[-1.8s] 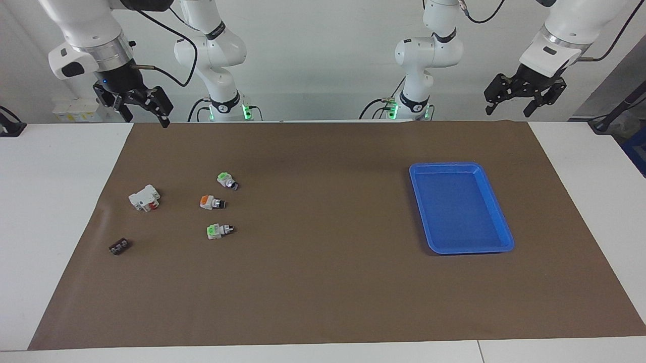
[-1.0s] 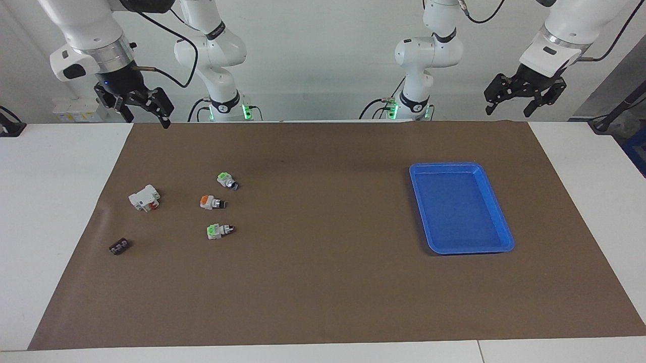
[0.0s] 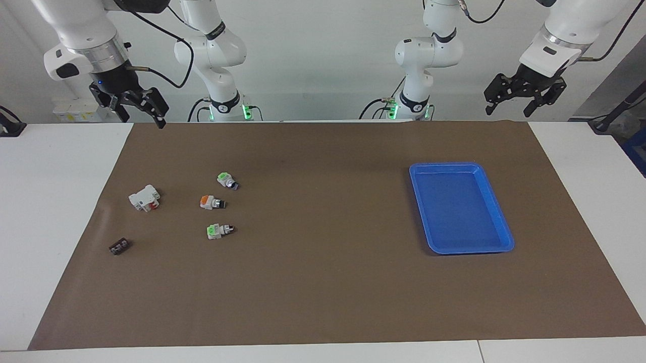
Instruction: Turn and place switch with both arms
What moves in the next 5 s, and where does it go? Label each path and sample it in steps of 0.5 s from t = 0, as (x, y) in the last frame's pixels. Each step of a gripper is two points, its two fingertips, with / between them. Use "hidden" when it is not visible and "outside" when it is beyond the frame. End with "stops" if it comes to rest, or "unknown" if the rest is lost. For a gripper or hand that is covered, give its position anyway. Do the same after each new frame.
robot's right gripper: (127, 120)/(161, 126) (129, 121)/(163, 126) (129, 120)/(163, 126) (130, 120)/(163, 127) (137, 118)/(165, 131) (162, 133)/(176, 154) (210, 156)/(215, 179) (218, 164)/(215, 188) (222, 168)/(215, 191) (225, 170)/(219, 189) (228, 177)/(225, 187)

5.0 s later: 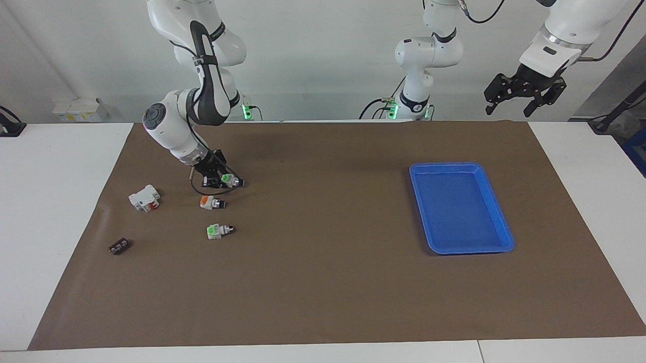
green and white selector switch: (232, 180) (238, 164) (273, 140) (319, 129) (359, 124) (373, 120) (374, 119) (372, 122) stops
robot's left gripper: (490, 112)/(526, 113) (489, 112)/(525, 113) (484, 111)/(519, 112) (433, 106)/(462, 109) (397, 106)/(416, 107) (392, 111)/(398, 109) (391, 111)/(396, 108) (392, 115)/(395, 113) (385, 118)/(388, 116) stops
robot's right gripper: (228, 177)/(226, 187) (232, 166)/(234, 176) (263, 140)/(266, 150) (309, 137)/(312, 148) (357, 129)/(361, 138) (365, 125)/(370, 134) (364, 126)/(368, 135) (362, 127)/(365, 138) stops

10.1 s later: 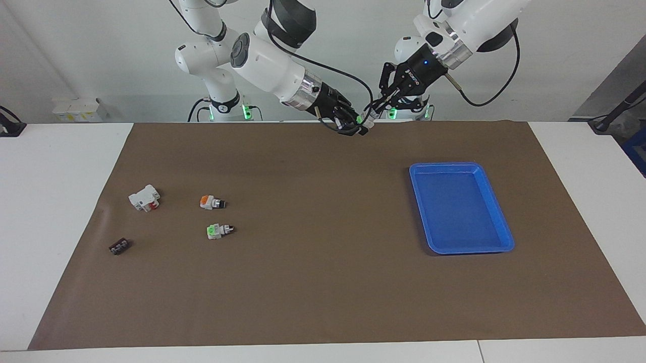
green and white selector switch: (369, 119) (371, 117) (371, 117) (371, 114) (388, 128) (417, 147) (426, 161) (426, 181) stops
robot's left gripper: (374, 109)/(377, 112) (376, 106)/(377, 109) (376, 106)/(378, 109) (377, 102)/(378, 105) (395, 119)/(397, 121) (424, 138)/(426, 140) (432, 164)/(433, 167) (432, 176)/(433, 178) (427, 161)/(431, 169) (424, 147)/(442, 168) (428, 152)/(452, 166)
robot's right gripper: (363, 123)/(366, 133) (364, 121)/(368, 131) (364, 121)/(368, 131) (352, 114)/(361, 134) (316, 121)/(332, 135) (245, 152)/(272, 159) (155, 149)/(189, 153) (130, 127)/(165, 132) stops

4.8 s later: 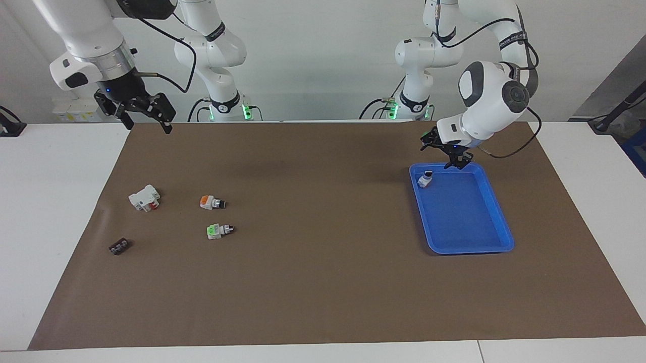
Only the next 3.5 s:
robot's left gripper: (424, 150)/(446, 166) (436, 152)/(463, 161) (468, 136)/(502, 141) (487, 123)/(524, 128) (484, 120)/(521, 124) (487, 119)/(524, 122) (490, 119)/(526, 121) unknown

